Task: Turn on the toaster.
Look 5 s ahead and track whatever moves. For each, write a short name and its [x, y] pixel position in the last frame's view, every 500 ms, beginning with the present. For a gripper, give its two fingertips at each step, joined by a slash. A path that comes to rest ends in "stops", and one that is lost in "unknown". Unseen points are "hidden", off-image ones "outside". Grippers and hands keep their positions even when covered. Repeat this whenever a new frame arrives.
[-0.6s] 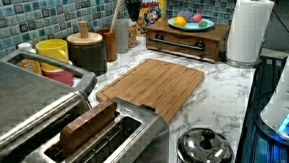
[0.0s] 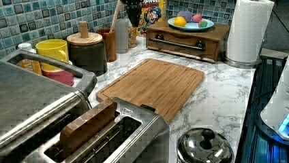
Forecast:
black robot gripper: [134, 27]/[137, 27] [139, 43]/[142, 43] [145, 59]/[148, 58] [147, 70]/[151, 69] [147, 78]/[151, 77] [147, 85]/[151, 84] [151, 97]/[155, 96] [159, 116]/[163, 115] [155, 113]/[159, 111] [150, 108]/[154, 107] [142, 107]/[146, 106]

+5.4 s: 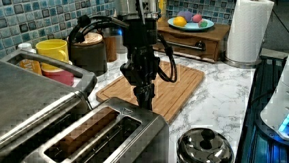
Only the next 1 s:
brown toy bread slice: [89, 137] [89, 143] [89, 144]
black robot gripper: [145, 115]/[149, 113] [143, 125]/[147, 124] [142, 127]/[146, 125]

